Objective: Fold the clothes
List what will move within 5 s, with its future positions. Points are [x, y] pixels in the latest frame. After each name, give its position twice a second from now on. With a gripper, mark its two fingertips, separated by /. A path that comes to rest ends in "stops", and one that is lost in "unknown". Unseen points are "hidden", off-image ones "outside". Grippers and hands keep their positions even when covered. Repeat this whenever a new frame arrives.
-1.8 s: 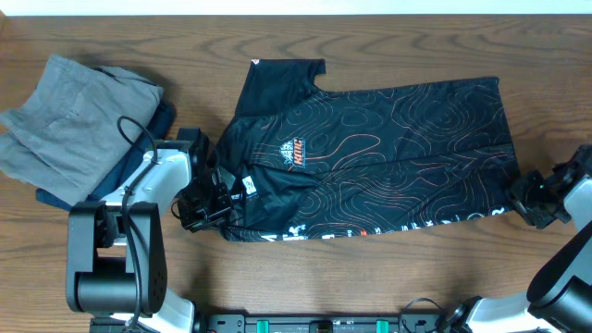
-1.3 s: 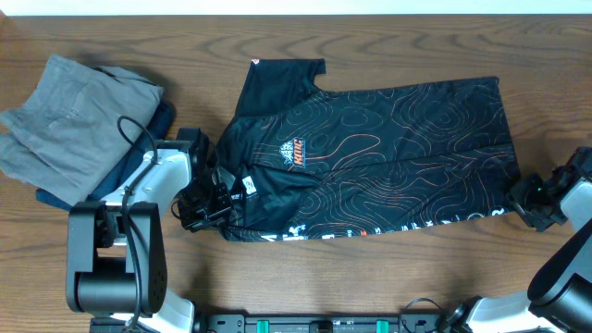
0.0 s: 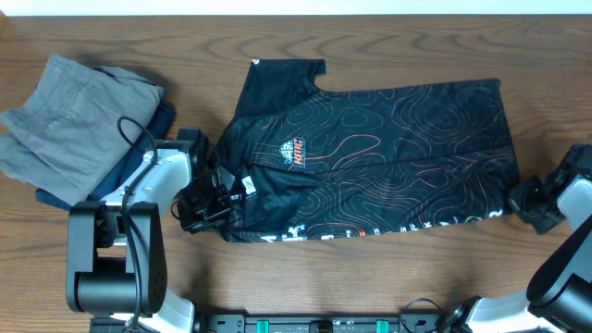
black patterned jersey: [365, 158] [364, 173] [363, 185] [363, 185] [363, 185] [363, 186] [363, 186] [363, 187] [363, 189] [363, 189] [363, 194]
robot's left gripper: [222, 229]/[223, 229] [215, 249]/[216, 249] [192, 211]/[232, 196] [219, 138]/[257, 130] [235, 77]/[270, 72] [251, 76]/[281, 75] [282, 86]/[283, 86] [272, 100]/[273, 100] [272, 109]/[272, 109] [271, 112]/[272, 112] [266, 119]/[267, 119]
robot's right gripper: [519, 212]/[519, 212] [531, 252]/[531, 252] [534, 177]/[559, 218] [492, 168]/[522, 200] [485, 171]/[516, 202] [485, 170]/[516, 201] [488, 168]/[518, 197] [488, 175]/[512, 199] [505, 112]/[538, 131] [491, 112]/[515, 127] [506, 126]/[506, 126]

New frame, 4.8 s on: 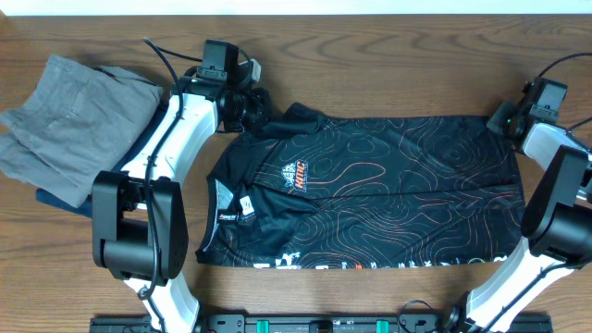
black patterned jersey: [363, 189] [365, 203] [366, 217] [367, 222] stops
robot's left gripper: [271, 115]/[272, 115] [251, 122]/[252, 121] [249, 174]/[249, 174] [242, 202]/[243, 202] [240, 231]/[241, 231] [237, 189]/[237, 189] [224, 209]/[252, 202] [239, 204]/[259, 200] [243, 239]/[244, 239] [228, 235]/[257, 226] [218, 215]/[248, 205]
robot's right gripper: [502, 121]/[504, 122] [523, 137]/[524, 137] [530, 173]/[530, 173] [536, 193]/[536, 193] [538, 196]/[538, 196] [539, 195]/[540, 195] [538, 192]/[542, 194] [536, 191]/[541, 194] [536, 191]/[542, 194] [517, 194]/[544, 207] [507, 205]/[535, 218]

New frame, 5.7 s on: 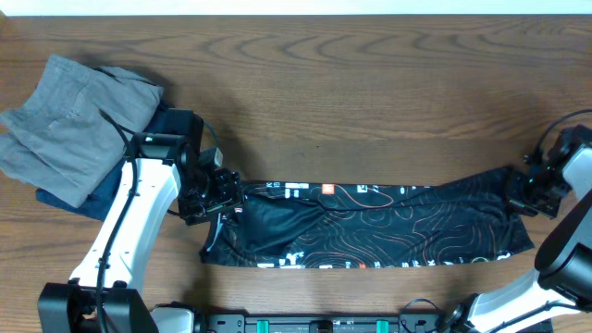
black patterned jersey: [368, 224] [377, 219] [364, 220] [357, 220] [353, 221] stops
robot's right gripper: [512, 209]/[512, 209] [516, 190]/[516, 190] [458, 194]/[458, 194] [418, 193]/[418, 193] [405, 196]/[405, 196] [399, 199]/[400, 199] [392, 208]/[402, 208] [402, 201]/[413, 199] [400, 219]/[415, 218] [416, 238]/[416, 238] [386, 237]/[390, 236]

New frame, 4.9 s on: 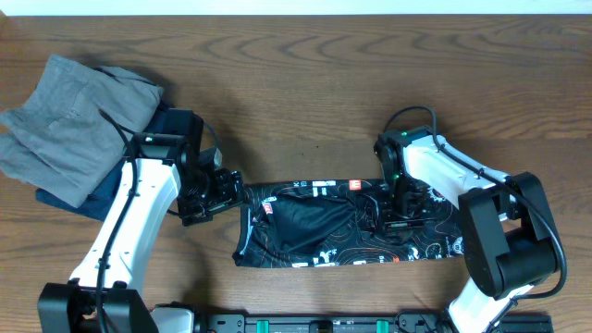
black patterned jersey: [350, 222] [350, 222] [350, 222] [350, 222] [350, 222] [350, 222] [350, 222] [349, 222] [349, 222] [312, 212] [310, 211]
robot's left gripper: [214, 215]/[248, 203] [214, 215]/[248, 203] [214, 215]/[248, 203] [214, 215]/[248, 203] [214, 215]/[248, 203] [208, 214]/[249, 202] [223, 209]/[261, 203] [244, 227]/[279, 221] [263, 226]/[265, 226] [208, 178]/[209, 177] [278, 202]/[279, 201]
robot's right gripper: [399, 239]/[401, 239] [369, 236]/[374, 236] [363, 203]/[394, 197] [375, 205]/[400, 204] [367, 186]/[367, 186] [382, 193]/[387, 193] [415, 166]/[443, 173] [418, 171]/[445, 177] [418, 171]/[444, 178] [429, 173]/[456, 181] [432, 174]/[459, 182]

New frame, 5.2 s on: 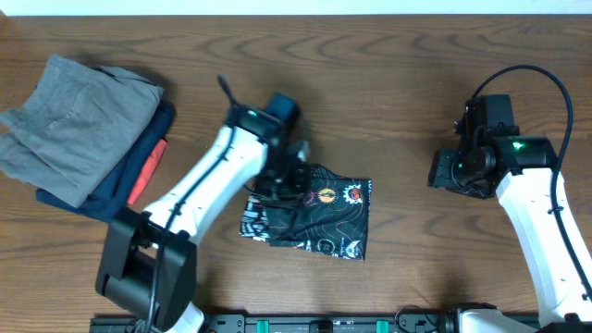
black patterned jersey: [309, 211] [329, 216] [332, 216] [332, 216] [333, 216] stops
robot's left gripper: [304, 206]/[305, 206] [341, 204]/[342, 204] [336, 208]/[337, 208] [326, 206]/[327, 206] [336, 203]/[338, 203] [346, 211]/[348, 212] [346, 212]/[348, 213] [351, 216]/[374, 222] [281, 155]/[306, 154] [271, 172]/[294, 170] [271, 173]/[294, 170]
robot's right gripper: [432, 175]/[459, 182] [433, 180]/[458, 187] [411, 210]/[411, 210] [390, 220]/[390, 220] [386, 219]/[386, 219] [386, 221]/[386, 221] [410, 207]/[410, 207] [415, 197]/[417, 198] [370, 176]/[379, 174] [337, 205]/[353, 198] [339, 205]/[350, 202]

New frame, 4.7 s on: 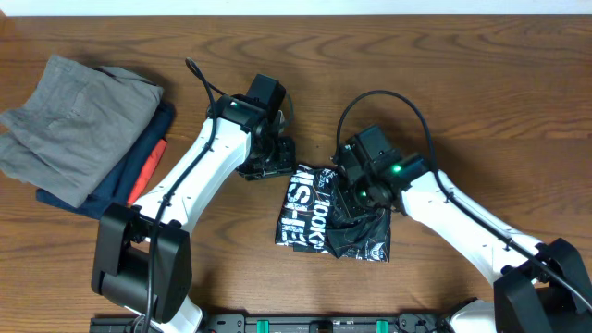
robot's left gripper: [271, 173]/[294, 170] [271, 173]/[294, 170] [271, 173]/[294, 171] [271, 173]/[294, 171] [271, 173]/[294, 171] [271, 173]/[294, 171] [271, 173]/[294, 171] [271, 173]/[294, 171] [271, 173]/[294, 171] [267, 173]/[299, 170] [286, 172]/[323, 174]
robot's right gripper: [336, 205]/[352, 199] [347, 202]/[347, 202] [382, 173]/[387, 173] [375, 181]/[396, 181] [334, 207]/[353, 203] [352, 248]/[369, 246] [386, 238]/[409, 240] [359, 187]/[377, 187] [377, 187]/[381, 186] [413, 184]/[430, 189] [419, 190]/[436, 195]

